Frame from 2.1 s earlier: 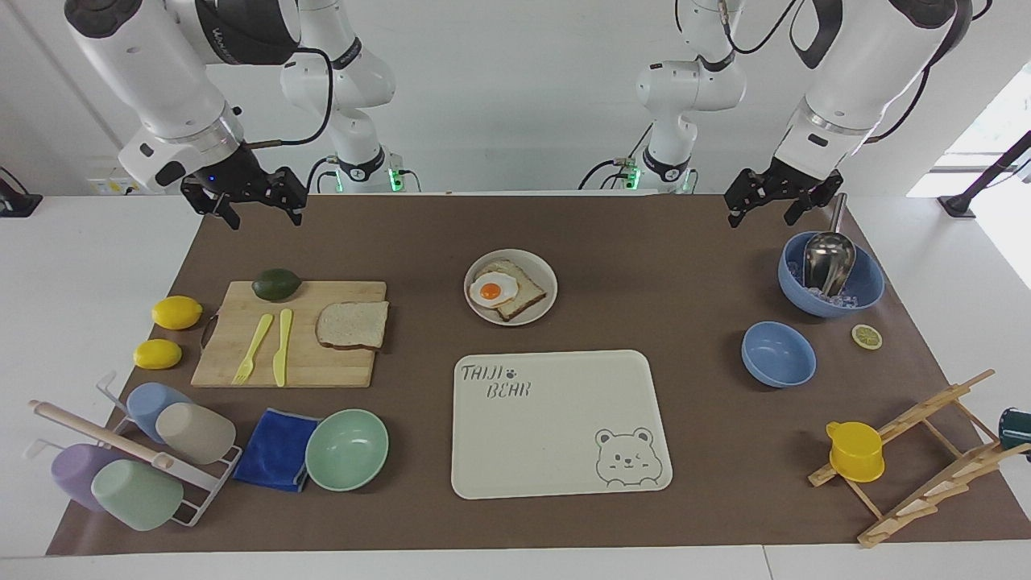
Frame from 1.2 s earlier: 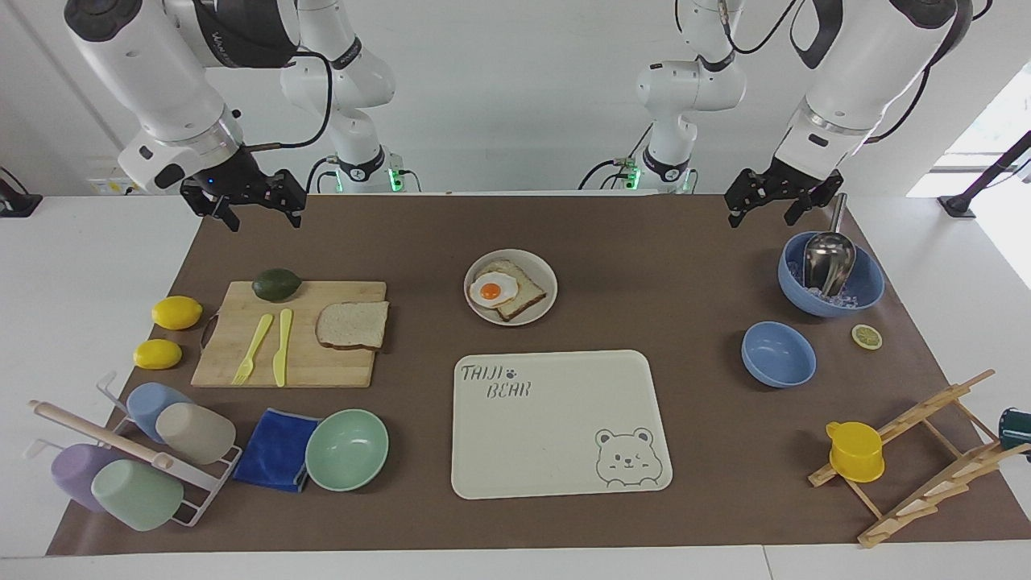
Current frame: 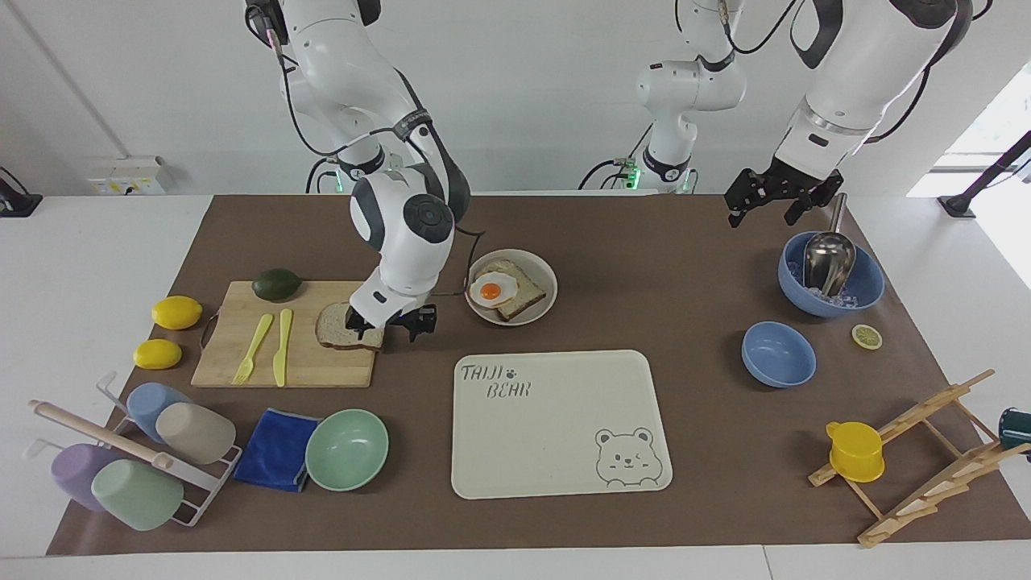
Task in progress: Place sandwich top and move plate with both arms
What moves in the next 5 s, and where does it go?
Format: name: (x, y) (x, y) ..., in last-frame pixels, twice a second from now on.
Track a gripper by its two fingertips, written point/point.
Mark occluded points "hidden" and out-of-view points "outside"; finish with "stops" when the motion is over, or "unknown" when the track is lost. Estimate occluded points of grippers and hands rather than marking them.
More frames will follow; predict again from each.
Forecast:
plain bread slice: (353, 324) (353, 324) (353, 324) (353, 324) (352, 324) (351, 324) (360, 321) (433, 296) (482, 292) (502, 284) (501, 285)
robot's right gripper: (361, 336)/(409, 338) (369, 336)/(409, 339) (369, 331)/(406, 336) (364, 324)/(400, 329) (366, 322)/(390, 326) (376, 322)/(381, 323) (381, 318)/(384, 319) (459, 279)/(463, 280) (504, 283)/(507, 283) (527, 274)/(530, 274) (526, 280)/(529, 280)

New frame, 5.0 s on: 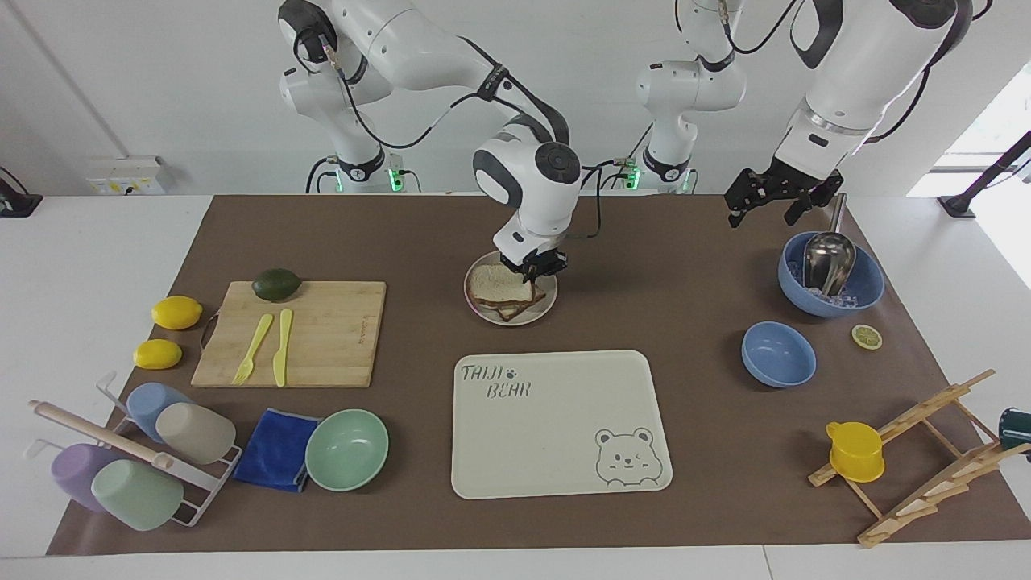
robot's left gripper: (737, 223)/(789, 220) (737, 223)/(789, 220) (737, 223)/(789, 220) (732, 221)/(785, 218) (703, 225)/(755, 223) (614, 260)/(660, 260) (555, 284)/(596, 284) (545, 283)/(585, 283) (536, 283)/(573, 283) (542, 285)/(565, 285) (546, 287)/(559, 287)
robot's right gripper: (525, 280)/(530, 281) (508, 281)/(544, 285) (423, 283)/(472, 286) (311, 248)/(366, 251) (261, 230)/(318, 231) (253, 224)/(309, 225) (253, 220)/(308, 220) (241, 220)/(296, 221) stops

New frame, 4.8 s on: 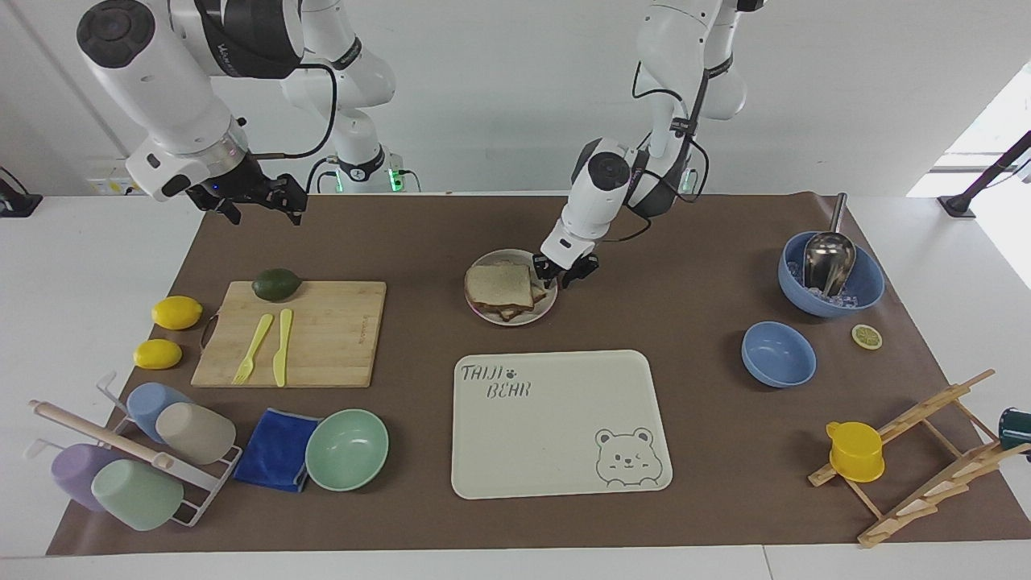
plain bread slice: (499, 285) (500, 285) (504, 289) (526, 307) (545, 334) (556, 391) (561, 423) stops
round white plate: (511, 287) (511, 287) (515, 290) (537, 306) (556, 330) (565, 385) (569, 417) stops
bread slice with fried egg: (507, 290) (508, 290) (512, 294) (534, 310) (553, 335) (562, 390) (566, 421) stops
robot's left gripper: (544, 286)/(562, 286) (550, 288)/(555, 287) (551, 288)/(553, 287) (583, 285)/(585, 285) (608, 315)/(610, 315) (613, 368)/(615, 368) (614, 399)/(616, 399) (613, 402)/(617, 401) (619, 403)/(653, 396) (674, 367)/(717, 357) (703, 319)/(751, 310)

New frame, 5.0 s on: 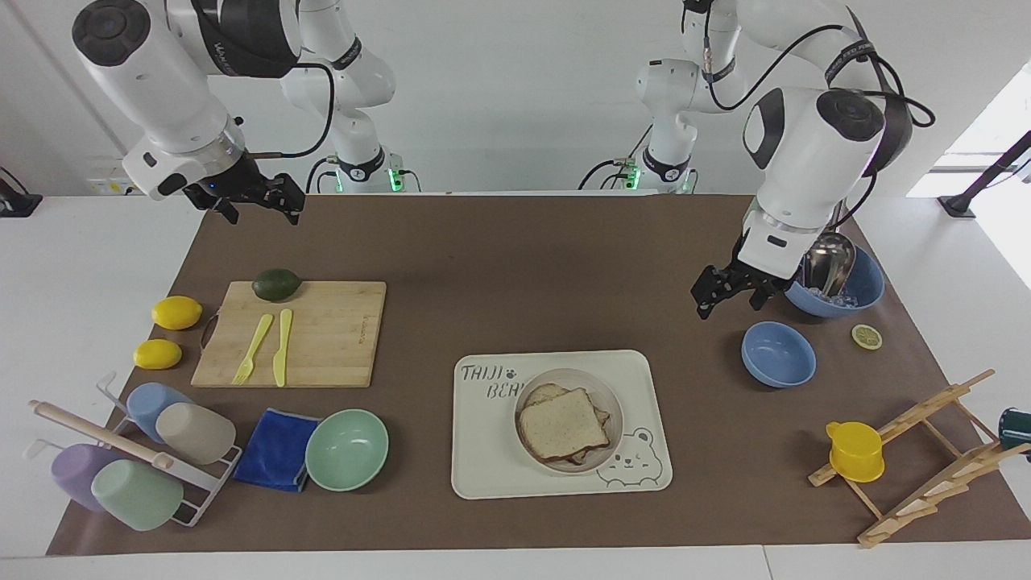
robot's left gripper: (706, 316)/(754, 307) (741, 247)/(793, 242) (735, 219)/(787, 214) stops

